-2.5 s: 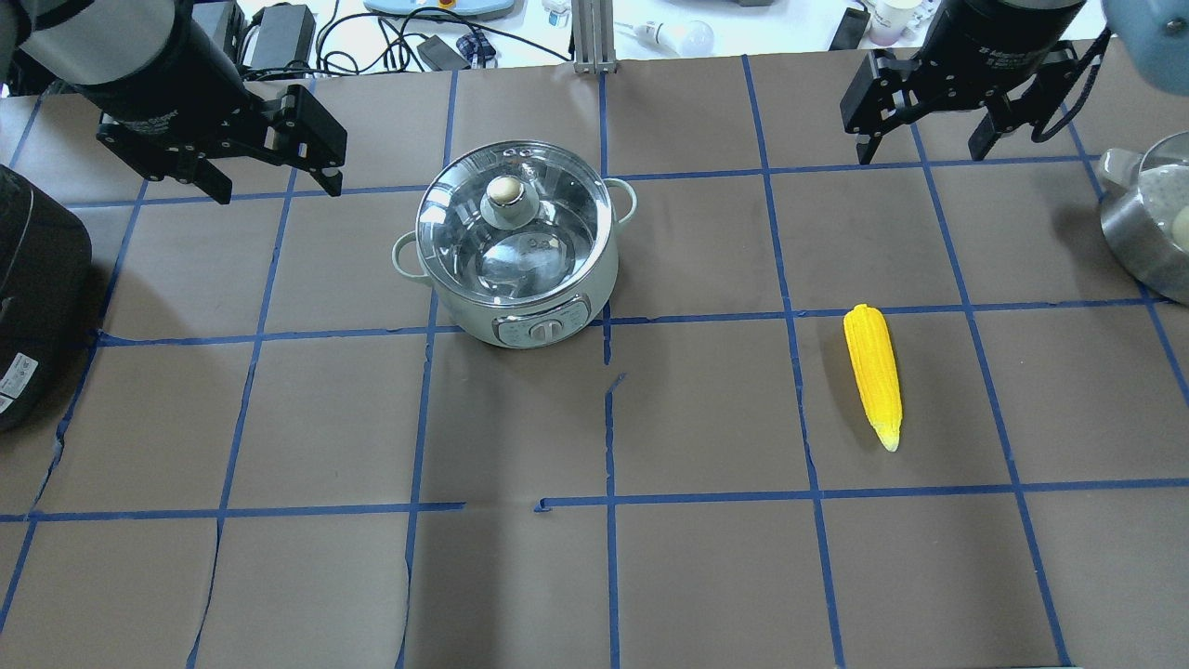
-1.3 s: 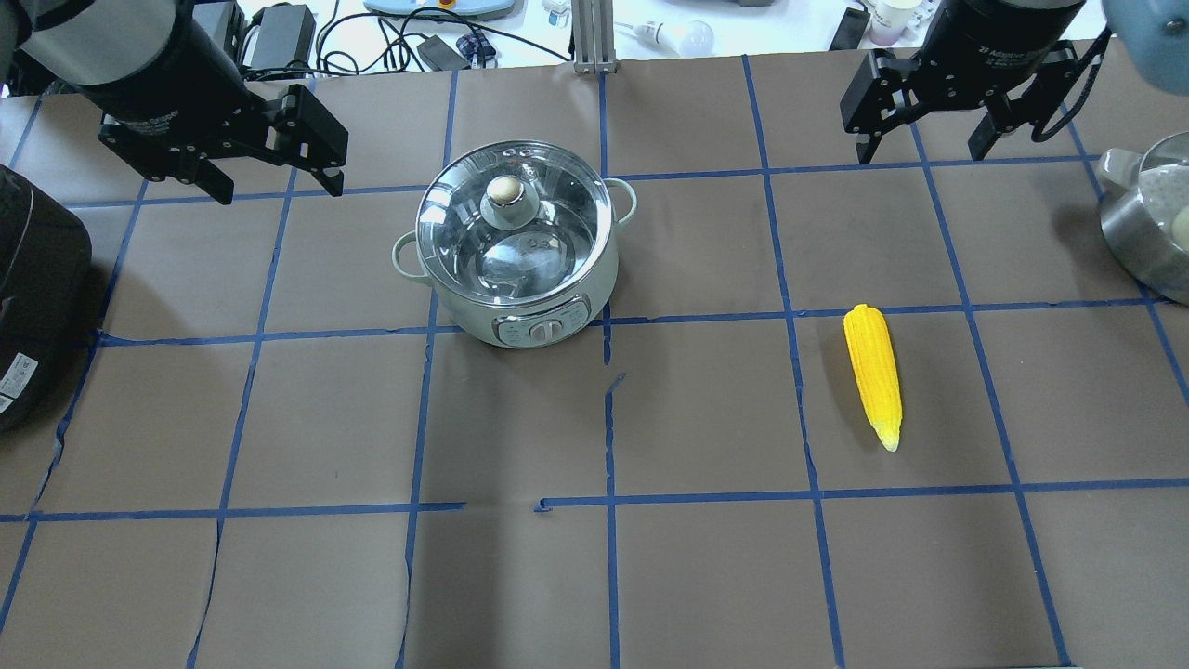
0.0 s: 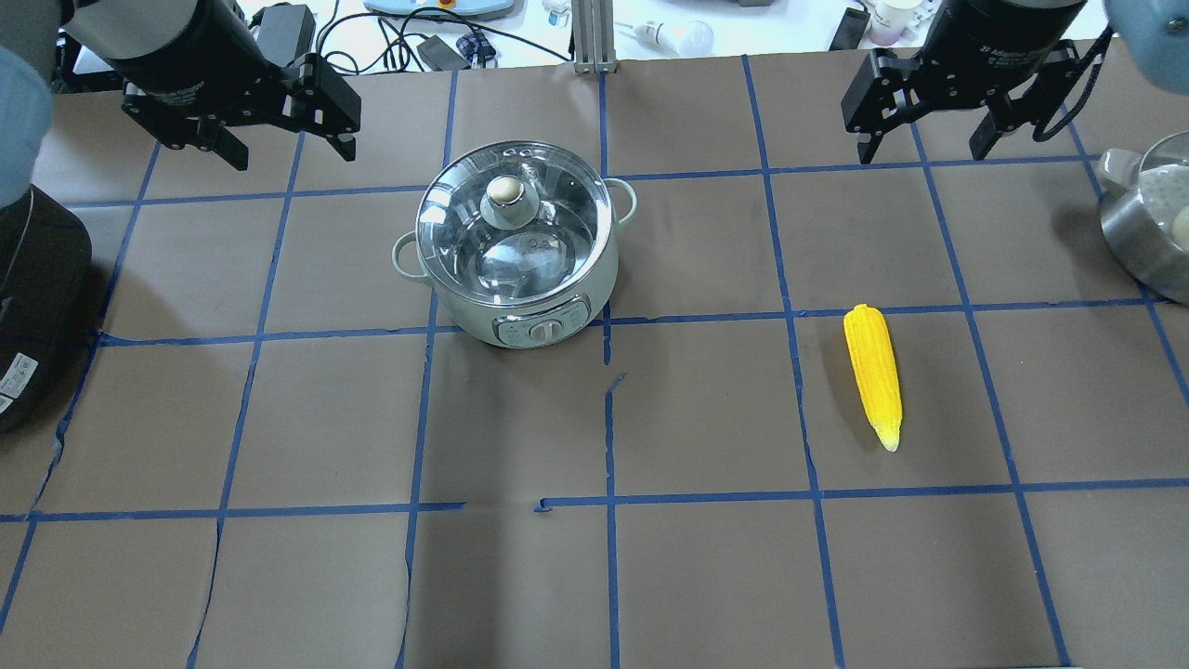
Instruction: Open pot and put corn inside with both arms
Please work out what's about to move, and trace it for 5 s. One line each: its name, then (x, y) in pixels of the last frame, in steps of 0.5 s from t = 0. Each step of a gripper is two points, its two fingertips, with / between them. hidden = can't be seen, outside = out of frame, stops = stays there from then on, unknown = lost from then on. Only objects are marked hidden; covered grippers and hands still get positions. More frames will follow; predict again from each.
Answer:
glass pot lid: (513, 219) (513, 219) (513, 219) (513, 219) (513, 219) (515, 220) (514, 219) (482, 207) (355, 202) (245, 232) (240, 278)
robot's left gripper: (250, 162)/(348, 151) (289, 135)/(381, 128) (419, 145)/(500, 135) (473, 181)/(543, 174) (481, 197)/(546, 191) (489, 200)/(540, 195) (494, 200)/(532, 196) (471, 182)/(511, 178) (328, 158)/(368, 157) (195, 216)/(230, 216) (209, 267)/(241, 268)

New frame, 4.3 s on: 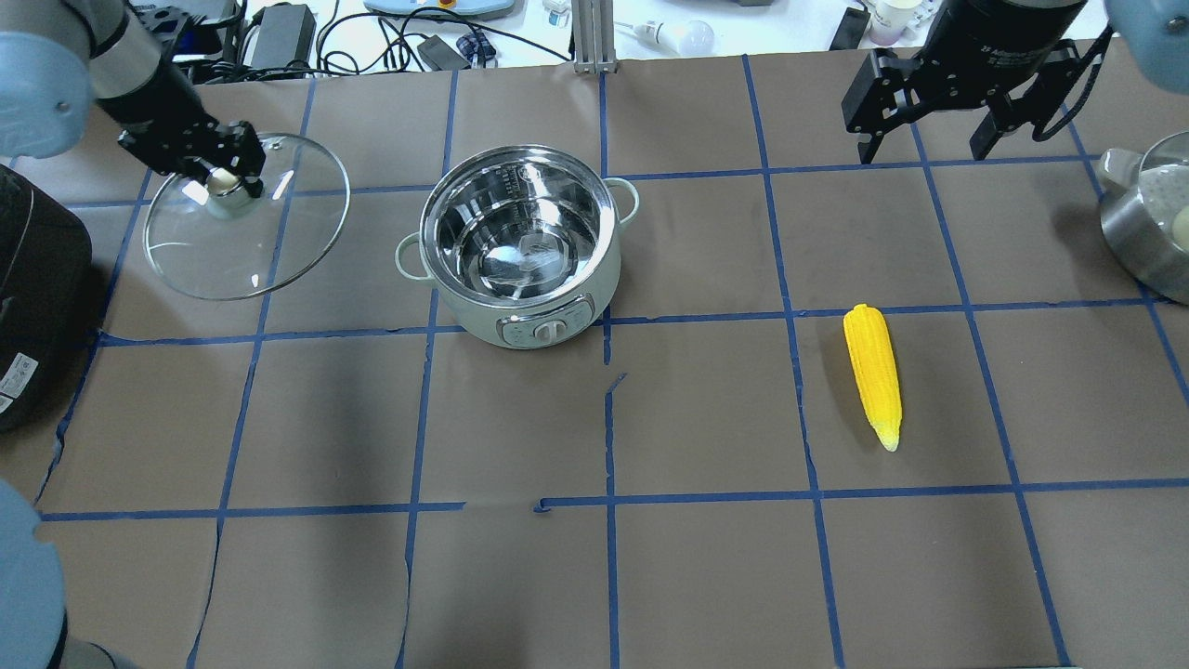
glass pot lid: (247, 216) (242, 261) (240, 294) (248, 303) (255, 310) stops
yellow corn cob: (873, 375) (873, 375) (873, 375) (873, 375) (873, 375) (873, 375) (873, 375) (873, 374) (878, 336) (785, 272) (673, 225)
robot's left gripper: (225, 189)/(263, 189) (198, 254)/(232, 255) (221, 278)/(252, 279) (224, 287)/(257, 287) (191, 255)/(253, 257) (194, 183)/(285, 184) (228, 177)/(331, 168) (234, 144)/(336, 135) (240, 162)/(341, 152) stops
robot's right gripper: (868, 151)/(972, 148) (868, 152)/(971, 149) (873, 154)/(977, 150) (890, 216)/(985, 215) (878, 293)/(958, 294) (851, 343)/(922, 344) (846, 360)/(907, 361) (856, 364)/(892, 364) (868, 328)/(892, 327) (813, 249)/(838, 248) (662, 189)/(688, 191)

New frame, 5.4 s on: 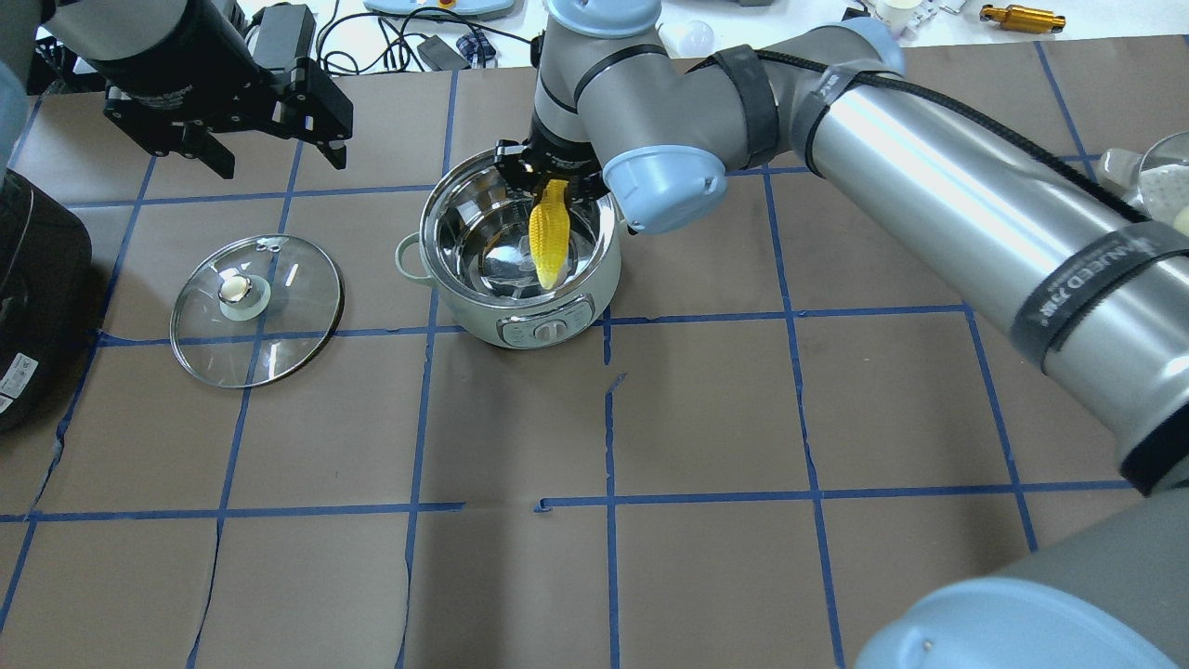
yellow corn cob: (550, 232) (541, 236) (532, 240) stops
robot's right gripper: (541, 197)/(566, 201) (505, 200)/(529, 202) (498, 199)/(566, 201) (605, 171)/(687, 168) (737, 206)/(832, 195) (780, 184)/(883, 173) (779, 173)/(881, 165) stops

